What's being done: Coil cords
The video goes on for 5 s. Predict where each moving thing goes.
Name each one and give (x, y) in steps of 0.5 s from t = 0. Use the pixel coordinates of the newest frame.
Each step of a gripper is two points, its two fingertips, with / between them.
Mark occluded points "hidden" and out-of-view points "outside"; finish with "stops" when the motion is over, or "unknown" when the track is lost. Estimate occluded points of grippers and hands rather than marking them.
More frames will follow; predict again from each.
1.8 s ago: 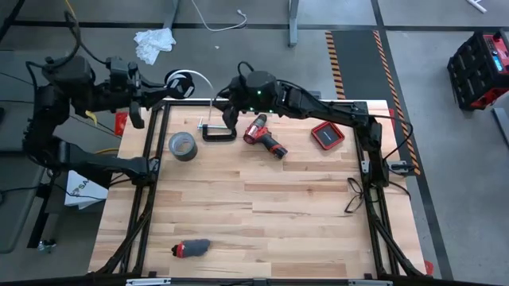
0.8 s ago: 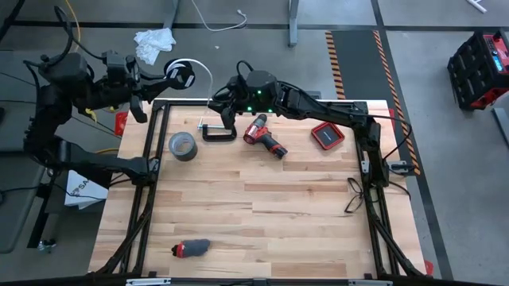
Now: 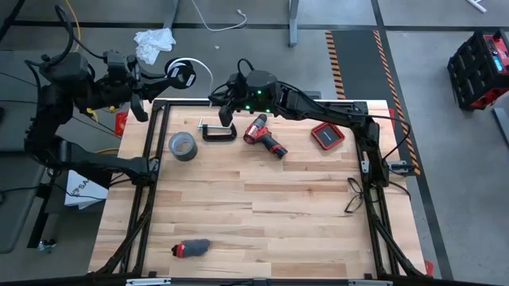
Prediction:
black spool: (181, 73) (182, 82) (184, 91) (185, 100) (175, 111) (173, 117) (162, 97) (163, 96) (190, 127) (198, 110) (194, 91)
white cord: (199, 69) (195, 73) (190, 77) (186, 80) (190, 84) (205, 88) (204, 81) (164, 96) (191, 127) (201, 111) (202, 91)
robot's left gripper: (175, 78)/(175, 78) (183, 75)/(183, 75) (203, 81)/(203, 81) (180, 97)/(180, 97) (172, 117)/(172, 117) (169, 120)/(169, 120) (156, 97)/(156, 97) (157, 94)/(157, 94) (186, 128)/(186, 128) (195, 113)/(195, 113) (195, 91)/(195, 91)
robot's right gripper: (209, 98)/(210, 97) (199, 114)/(199, 114) (195, 115)/(195, 115) (204, 107)/(204, 107) (223, 91)/(223, 91) (250, 68)/(250, 68) (257, 74)/(257, 74) (256, 80)/(256, 80) (243, 111)/(244, 110) (224, 122)/(227, 113) (220, 115)/(224, 105)

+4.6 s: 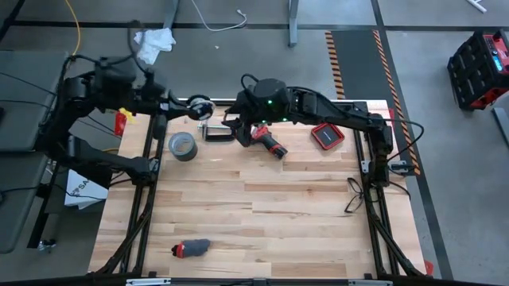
black spool: (200, 107) (194, 89) (187, 73) (180, 60) (176, 55) (175, 51) (175, 50) (175, 49) (174, 49) (183, 54) (199, 66)
white cord: (203, 108) (202, 88) (202, 73) (203, 66) (201, 67) (201, 61) (200, 60) (200, 59) (199, 58) (204, 66) (214, 80)
robot's left gripper: (195, 111)/(195, 111) (194, 90)/(194, 90) (178, 72)/(178, 72) (175, 66)/(175, 66) (170, 58)/(170, 58) (168, 54)/(168, 54) (169, 54)/(169, 54) (169, 54)/(169, 54) (168, 53)/(168, 53) (169, 53)/(169, 53) (176, 51)/(176, 51)
robot's right gripper: (223, 123)/(226, 113) (220, 113)/(225, 103) (217, 114)/(221, 104) (215, 101)/(221, 91) (209, 106)/(215, 96) (211, 98)/(217, 88) (208, 97)/(214, 87) (210, 92)/(213, 87) (211, 90)/(212, 89) (212, 91)/(212, 91) (198, 116)/(198, 116)

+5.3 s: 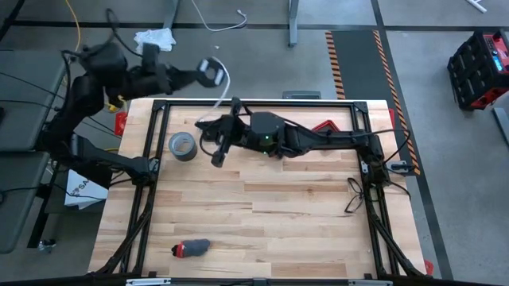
black spool: (210, 73) (213, 91) (203, 77) (196, 74) (185, 76) (186, 78) (199, 87) (216, 95) stops
white cord: (220, 90) (211, 122) (210, 111) (213, 52) (195, 83) (197, 86) (213, 111) (221, 98) (231, 110) stops
robot's left gripper: (202, 71)/(202, 71) (208, 88)/(208, 88) (198, 77)/(198, 77) (191, 77)/(191, 77) (182, 83)/(182, 83) (182, 88)/(182, 88) (197, 91)/(197, 91) (215, 97)/(215, 97) stops
robot's right gripper: (196, 124)/(196, 124) (193, 132)/(193, 132) (198, 142)/(198, 142) (211, 150)/(213, 145) (215, 131)/(220, 124) (216, 103)/(221, 95) (218, 80)/(218, 80) (222, 95)/(222, 95) (225, 103)/(226, 98) (226, 103)/(228, 94) (228, 100)/(230, 93)

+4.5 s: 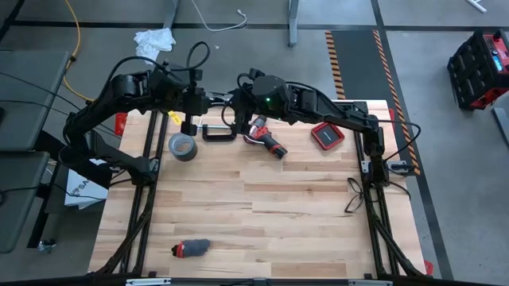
black spool: (216, 100) (217, 98) (217, 96) (218, 97) (219, 97) (219, 99) (222, 101) (224, 104) (225, 107) (224, 110) (218, 110)
robot's left gripper: (215, 104)/(215, 104) (213, 100)/(213, 100) (215, 99)/(215, 99) (216, 101)/(216, 101) (215, 100)/(215, 100) (213, 101)/(213, 101) (216, 105)/(216, 105) (219, 112)/(219, 112) (221, 112)/(221, 112) (221, 116)/(221, 116) (218, 115)/(218, 115)
robot's right gripper: (226, 103)/(228, 94) (228, 100)/(230, 93) (228, 98)/(230, 94) (228, 100)/(230, 96) (229, 97)/(229, 97) (228, 97)/(228, 97) (226, 96)/(227, 96) (224, 97)/(224, 97) (223, 95)/(223, 95) (221, 83)/(221, 83) (235, 67)/(235, 66)

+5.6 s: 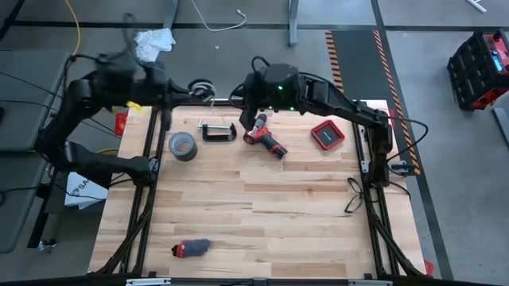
black spool: (201, 91) (178, 79) (165, 63) (173, 54) (173, 55) (185, 62) (187, 64) (185, 66) (184, 66) (180, 64) (199, 66)
white cord: (206, 94) (203, 102) (201, 99) (195, 78) (194, 83) (211, 89) (224, 109) (213, 108) (216, 108) (213, 104) (216, 89)
robot's left gripper: (197, 96)/(197, 96) (170, 87)/(170, 87) (153, 65)/(153, 65) (166, 51)/(166, 51) (158, 48)/(158, 48) (173, 65)/(173, 65) (173, 65)/(173, 65) (172, 67)/(172, 67) (172, 67)/(172, 67) (164, 65)/(164, 65) (176, 66)/(176, 66)
robot's right gripper: (228, 102)/(231, 96) (217, 110)/(217, 103) (219, 99)/(216, 90) (237, 91)/(230, 81) (237, 87)/(231, 77) (236, 86)/(231, 75) (239, 108)/(232, 97) (230, 118)/(223, 109) (231, 125)/(224, 117) (231, 127)/(225, 121) (224, 117)/(224, 117)

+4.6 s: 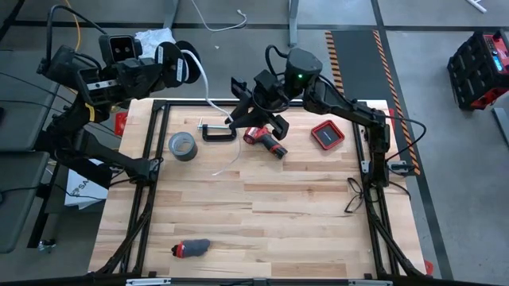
black spool: (179, 64) (204, 67) (215, 81) (227, 95) (207, 83) (194, 59) (197, 46) (202, 42) (199, 39) (188, 34) (178, 31)
white cord: (212, 103) (217, 86) (221, 81) (226, 76) (225, 69) (223, 74) (223, 76) (221, 70) (217, 56) (209, 45) (201, 42)
robot's left gripper: (164, 65)/(164, 65) (187, 67)/(187, 67) (214, 77)/(214, 77) (215, 92)/(215, 92) (197, 82)/(197, 82) (185, 63)/(185, 63) (187, 48)/(187, 48) (197, 47)/(197, 47) (191, 47)/(191, 47) (182, 43)/(182, 43) (171, 41)/(171, 41)
robot's right gripper: (230, 127)/(226, 123) (221, 111)/(221, 111) (216, 87)/(216, 87) (225, 59)/(225, 59) (232, 48)/(232, 48) (228, 63)/(228, 63) (221, 78)/(221, 78) (220, 82)/(220, 81) (219, 69)/(219, 67) (219, 70)/(219, 66) (218, 75)/(219, 71)

